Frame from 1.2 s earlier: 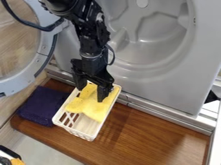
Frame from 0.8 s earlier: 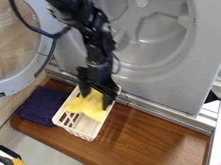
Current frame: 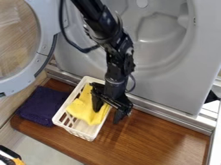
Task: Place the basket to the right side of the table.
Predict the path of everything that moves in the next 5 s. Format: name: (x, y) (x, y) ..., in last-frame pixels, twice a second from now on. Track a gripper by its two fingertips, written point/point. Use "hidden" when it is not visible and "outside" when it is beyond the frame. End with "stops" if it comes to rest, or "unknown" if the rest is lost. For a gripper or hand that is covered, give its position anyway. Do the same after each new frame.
white plastic basket: (87, 109) (88, 109) (89, 109) (117, 115) (162, 125) (181, 137) (175, 138) (170, 139) (165, 140) stops
yellow cloth: (89, 105) (90, 107) (91, 108) (120, 116) (166, 127) (185, 143) (179, 144) (174, 145) (169, 146) stops
black robot gripper: (96, 111)/(115, 123) (98, 109)/(112, 119) (100, 106)/(109, 114) (130, 114)/(140, 121) (180, 128)/(195, 136) (198, 149)/(211, 153) (189, 147)/(206, 155) (180, 145)/(200, 156) (172, 143)/(195, 158) (165, 138)/(195, 155) (147, 131)/(177, 147)

